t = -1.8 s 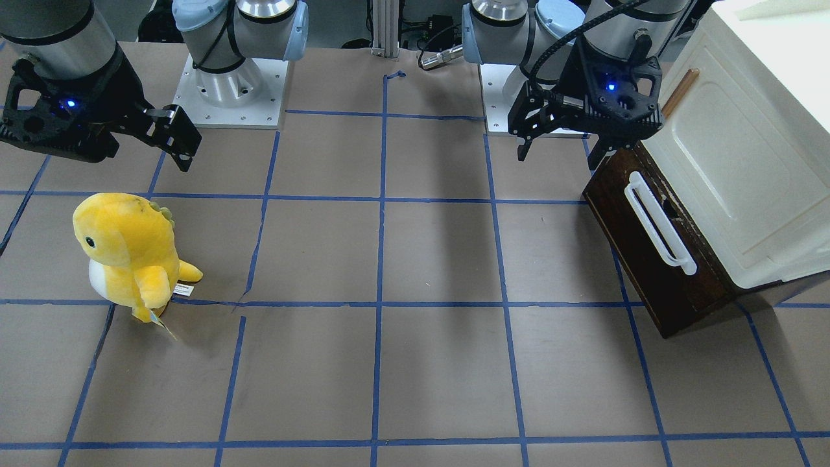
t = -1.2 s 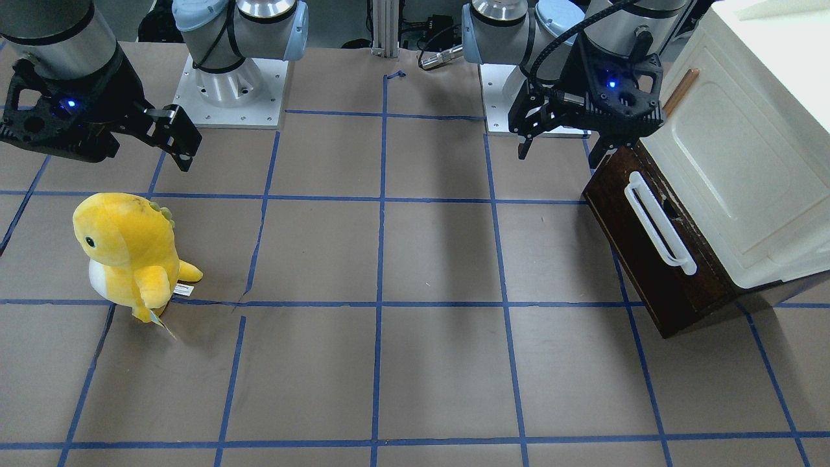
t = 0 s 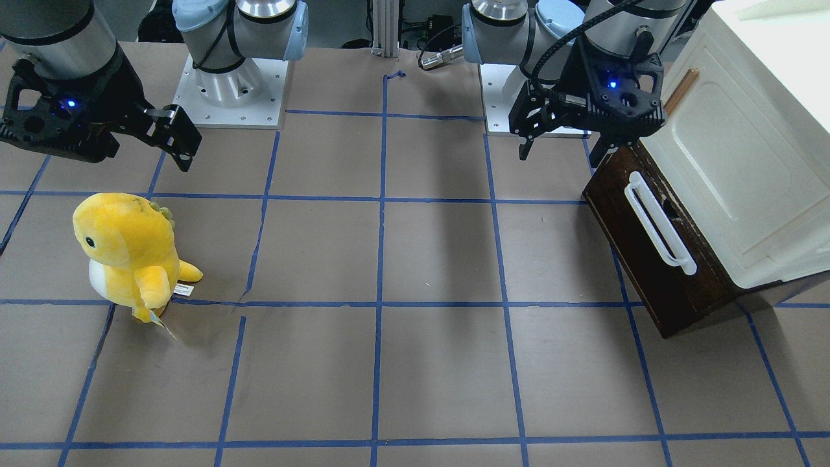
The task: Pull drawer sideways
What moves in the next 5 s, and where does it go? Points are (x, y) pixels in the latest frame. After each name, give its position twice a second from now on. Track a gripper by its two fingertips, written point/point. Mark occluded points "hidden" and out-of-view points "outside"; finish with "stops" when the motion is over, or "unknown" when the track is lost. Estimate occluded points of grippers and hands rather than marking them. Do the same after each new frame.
robot's left gripper: (589, 164)/(525, 158) (594, 169)/(531, 173) (587, 187)/(529, 201) (586, 199)/(534, 217) (604, 203)/(558, 223) (627, 209)/(585, 228) (638, 220)/(599, 236) (659, 219)/(622, 234) (665, 220)/(638, 232) (664, 222)/(644, 231) (658, 224)/(650, 228)

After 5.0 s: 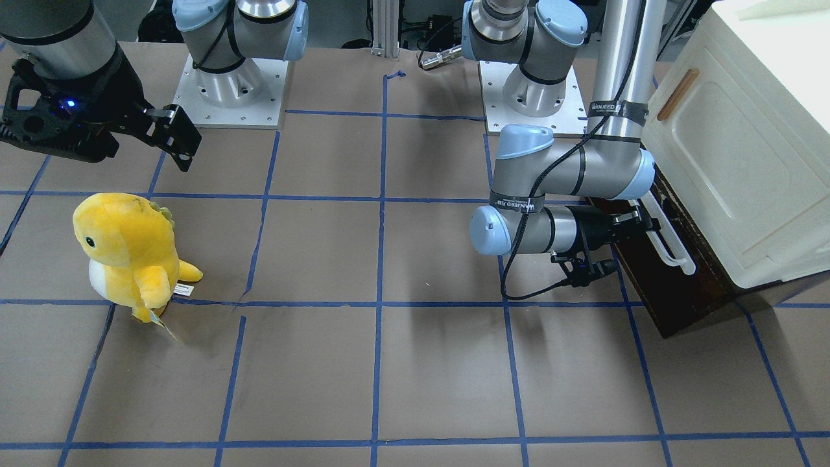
dark wooden drawer with white handle: (705, 224) (702, 225) (699, 226) (695, 226) (692, 227) (688, 227) (683, 228) (678, 229) (673, 230) (668, 231) (662, 232)
robot's left gripper: (658, 224)/(650, 228) (656, 224)/(648, 228) (653, 224)/(645, 228) (649, 224)/(641, 228) (646, 225)/(638, 228) (642, 226)/(634, 229) (635, 226)/(628, 230) (628, 228)/(621, 231) (624, 229)/(617, 233) (619, 230)/(612, 233) (613, 232)/(605, 235)

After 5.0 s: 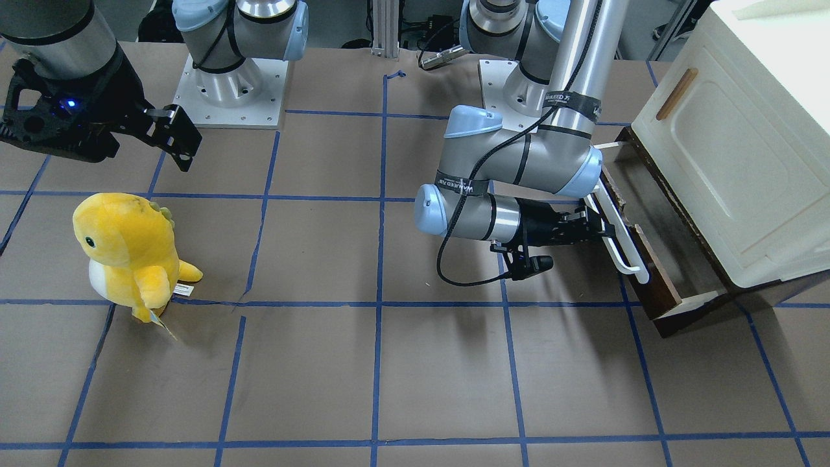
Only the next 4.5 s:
robot's left gripper: (613, 232)/(606, 235) (610, 233)/(602, 236) (604, 233)/(597, 236) (602, 232)/(595, 235) (602, 232)/(594, 235) (602, 221)/(569, 237) (571, 204)/(521, 221) (556, 170)/(499, 185) (556, 150)/(497, 158) (565, 154)/(504, 156)

